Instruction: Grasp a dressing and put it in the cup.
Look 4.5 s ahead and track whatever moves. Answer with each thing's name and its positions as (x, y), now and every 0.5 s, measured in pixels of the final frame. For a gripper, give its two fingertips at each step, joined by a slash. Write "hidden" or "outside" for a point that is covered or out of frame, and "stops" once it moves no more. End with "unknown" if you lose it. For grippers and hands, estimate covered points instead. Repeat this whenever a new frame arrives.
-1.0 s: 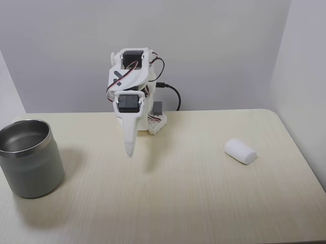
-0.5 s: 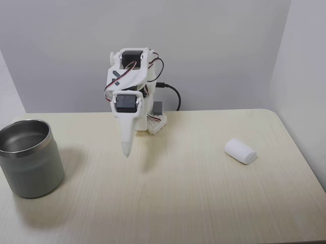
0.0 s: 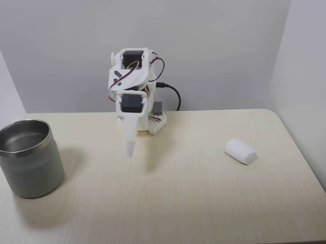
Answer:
white gauze roll: (240, 151) (240, 151) (240, 151) (240, 151) (240, 151) (240, 152) (239, 136) (207, 110) (127, 112) (48, 114)
white robot gripper: (129, 157)/(129, 154) (151, 119)/(157, 115) (189, 103)/(220, 95) (207, 119)/(237, 108) (221, 143)/(243, 131) (229, 158)/(246, 147) (230, 141)/(247, 134) (201, 115)/(213, 111) (127, 114)/(125, 115) (52, 113)/(37, 119)

